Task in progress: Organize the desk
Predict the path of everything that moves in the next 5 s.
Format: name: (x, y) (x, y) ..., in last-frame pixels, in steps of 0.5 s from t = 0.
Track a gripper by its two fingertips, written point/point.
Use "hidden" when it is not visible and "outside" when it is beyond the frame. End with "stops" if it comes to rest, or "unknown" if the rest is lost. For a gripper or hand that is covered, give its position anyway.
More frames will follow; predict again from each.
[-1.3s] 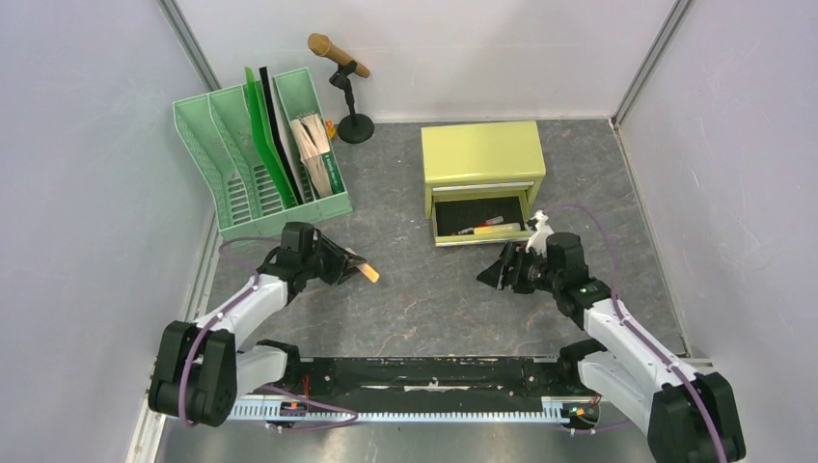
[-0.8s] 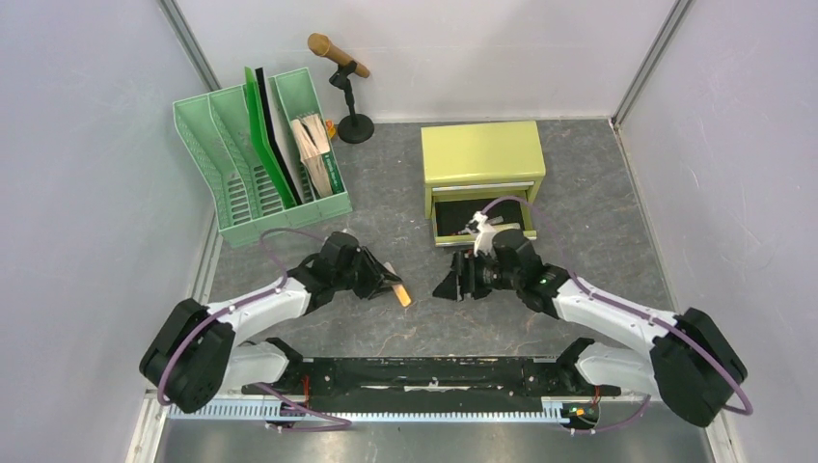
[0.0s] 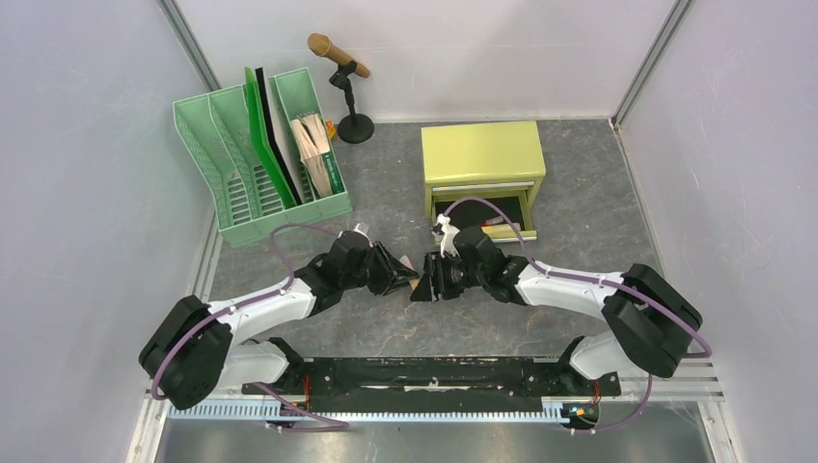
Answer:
pink and orange highlighter: (412, 275) (427, 264) (443, 254) (458, 243) (469, 219) (477, 210) (475, 209) (478, 213) stops
robot's left gripper: (412, 280)/(417, 274) (409, 284)/(414, 279) (398, 292)/(419, 272) (360, 258)/(391, 249) (339, 269)/(370, 262) (338, 269)/(365, 264) (338, 269)/(363, 262) (337, 274)/(362, 265) (330, 281)/(356, 268) stops
robot's right gripper: (412, 298)/(423, 295) (415, 295)/(417, 295) (426, 283)/(428, 282) (459, 257)/(462, 257) (475, 227)/(478, 226) (485, 220)/(487, 218) (483, 220)/(494, 212) (497, 207)/(525, 195) (496, 255)/(524, 249) (492, 269)/(514, 275) (491, 275)/(498, 281)

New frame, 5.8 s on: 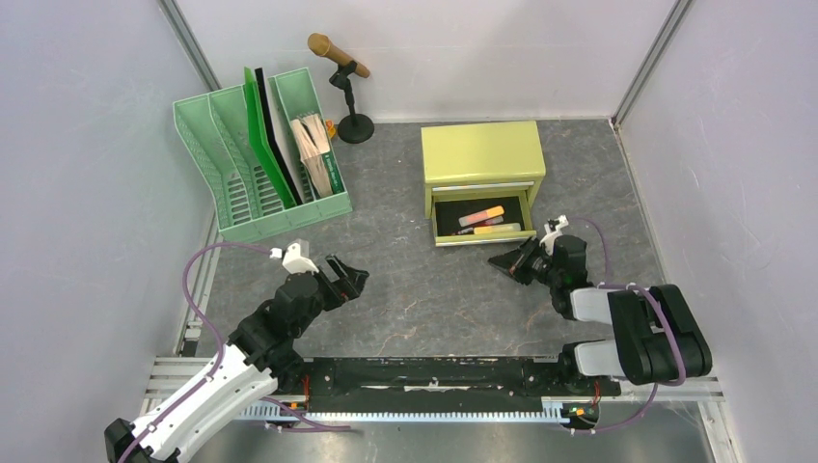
pink and orange highlighter: (481, 216) (481, 216) (481, 216) (479, 203) (478, 198) (478, 196) (478, 196) (478, 195) (478, 192) hidden hidden
yellow-green drawer: (483, 219) (483, 219) (483, 219) (482, 206) (481, 200) (481, 198) (481, 197) (480, 195) (479, 190) (479, 186) (477, 183)
robot's right gripper: (490, 259)/(490, 260) (491, 247)/(491, 247) (492, 245)/(492, 245) (485, 234)/(485, 234) (486, 207)/(486, 207) (492, 206)/(492, 206) (489, 238)/(489, 238) (486, 226)/(486, 226) (484, 205)/(484, 205) stops

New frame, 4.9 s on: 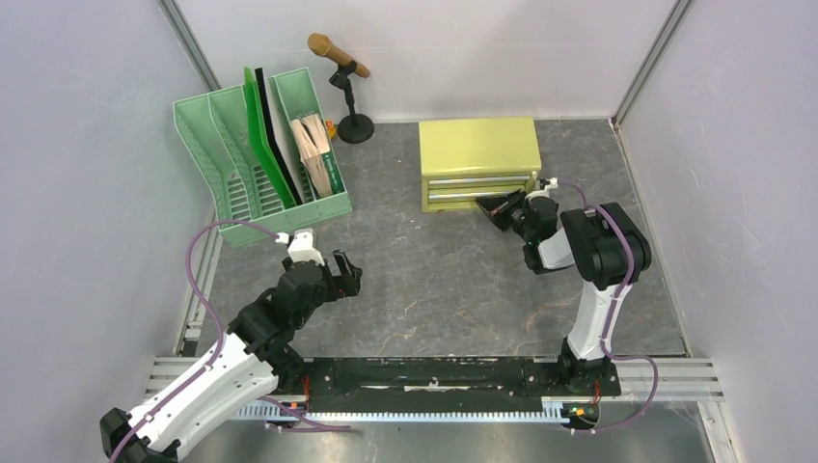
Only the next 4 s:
robot's left gripper: (326, 274)/(359, 269) (325, 275)/(358, 270) (325, 279)/(358, 273) (327, 276)/(362, 270) (297, 239)/(331, 229) (287, 240)/(323, 237) (292, 245)/(327, 242) (288, 228)/(322, 227) (284, 222)/(317, 219)
robot's right gripper: (479, 199)/(479, 199) (484, 206)/(488, 210) (499, 233)/(528, 240) (517, 257)/(550, 263) (547, 246)/(584, 253) (544, 248)/(581, 252) (546, 255)/(582, 257) (556, 242)/(593, 242) (548, 224)/(586, 221)

